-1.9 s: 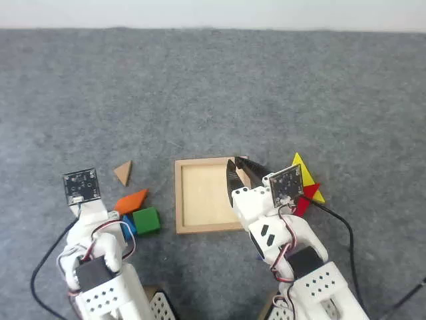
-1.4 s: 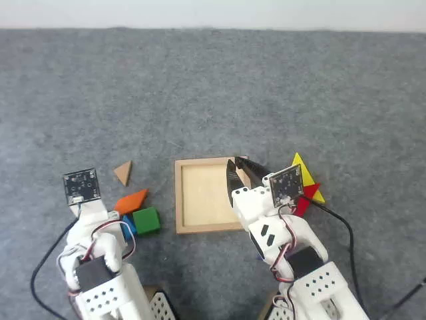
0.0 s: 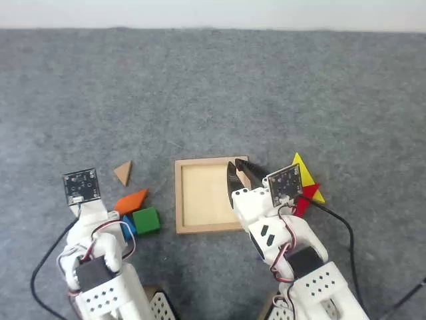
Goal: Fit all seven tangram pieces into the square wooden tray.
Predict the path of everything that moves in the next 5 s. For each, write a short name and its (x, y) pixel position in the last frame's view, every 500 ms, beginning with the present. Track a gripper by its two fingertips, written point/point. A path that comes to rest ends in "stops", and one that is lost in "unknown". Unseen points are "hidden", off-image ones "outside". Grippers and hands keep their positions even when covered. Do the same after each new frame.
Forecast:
right gripper: (230, 161)/(236, 159) (229, 162)/(235, 159) (227, 163)/(233, 160) (225, 166)/(231, 163) (224, 170)/(231, 167) (230, 180)/(236, 177) (239, 181)/(246, 178) (262, 176)/(269, 174) (299, 169)/(307, 169) (297, 175)/(306, 175) (295, 181)/(306, 182)

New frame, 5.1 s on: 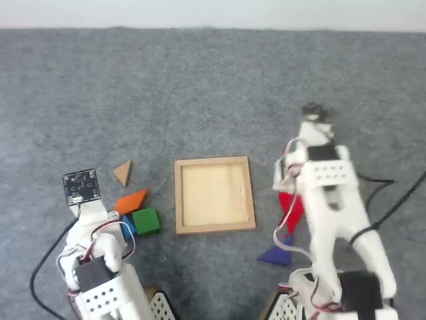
red triangle: (296, 203) (295, 203) (295, 203) (294, 203) (296, 204) (299, 205) (302, 206) (303, 207) (303, 208) (306, 212) (311, 219)
right gripper: (295, 182)/(307, 183) (293, 184)/(306, 185) (290, 186)/(304, 187) (287, 187)/(302, 189) (286, 188)/(302, 191) (293, 188)/(309, 191) (300, 188)/(315, 192) (301, 191)/(316, 198) (300, 191)/(312, 204) stops

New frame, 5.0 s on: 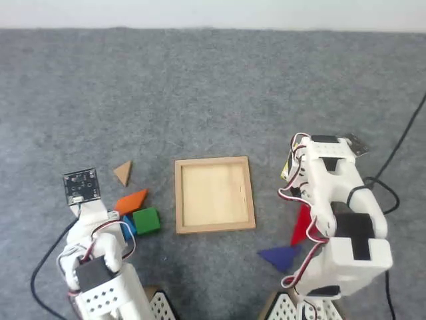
red triangle: (311, 219) (308, 216) (305, 212) (304, 211) (303, 210) (303, 209) (303, 209) (303, 209) (303, 209) (301, 207) (306, 205)
right gripper: (300, 195)/(313, 207) (297, 194)/(312, 205) (295, 194)/(310, 204) (291, 192)/(308, 202) (287, 191)/(305, 200) (283, 194)/(301, 203) (282, 197)/(300, 206) (282, 197)/(300, 206) (282, 197)/(300, 206) (282, 196)/(300, 205) (286, 195)/(305, 201)

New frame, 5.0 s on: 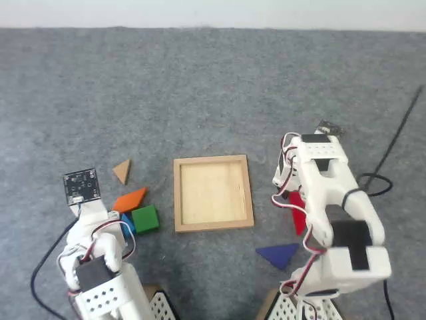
red triangle: (306, 205) (309, 204) (309, 204) (308, 200) (309, 200) (309, 200) (311, 200) (292, 183) (269, 165) hidden hidden
right gripper: (286, 195)/(304, 202) (292, 186)/(312, 192) (296, 188)/(313, 199) (297, 186)/(313, 200) (298, 186)/(314, 199) (299, 186)/(315, 200) (299, 186)/(316, 200) (280, 174)/(298, 181) (254, 162)/(270, 159) (230, 173)/(231, 162) (216, 181)/(212, 164)

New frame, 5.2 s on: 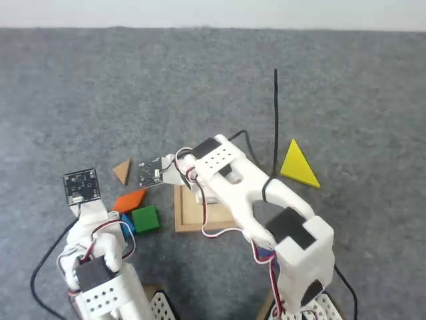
left gripper: (95, 209)/(101, 207) (95, 209)/(101, 207) (95, 209)/(101, 207) (95, 209)/(101, 207) (95, 209)/(101, 207) (95, 209)/(101, 207) (95, 209)/(101, 207) (95, 209)/(101, 207) (95, 208)/(101, 207) (95, 188)/(104, 185) (104, 172)/(120, 169)
right gripper: (214, 183)/(212, 164) (214, 181)/(212, 162) (212, 180)/(213, 162) (211, 180)/(214, 162) (210, 181)/(214, 162) (212, 180)/(214, 159) (220, 176)/(224, 157) (259, 178)/(270, 165) (289, 175)/(304, 168) (298, 175)/(313, 172) (296, 181)/(310, 178)

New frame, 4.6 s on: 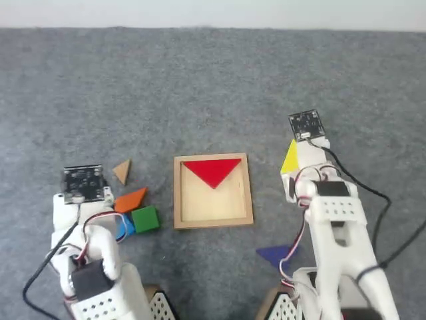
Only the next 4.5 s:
left gripper: (95, 183)/(104, 179) (106, 169)/(124, 167) (111, 171)/(136, 174) (112, 171)/(137, 175) (112, 171)/(136, 175) (111, 171)/(134, 175) (111, 171)/(133, 175) (111, 170)/(132, 174) stops
right gripper: (300, 176)/(314, 173) (295, 183)/(310, 179) (294, 184)/(309, 181) stops

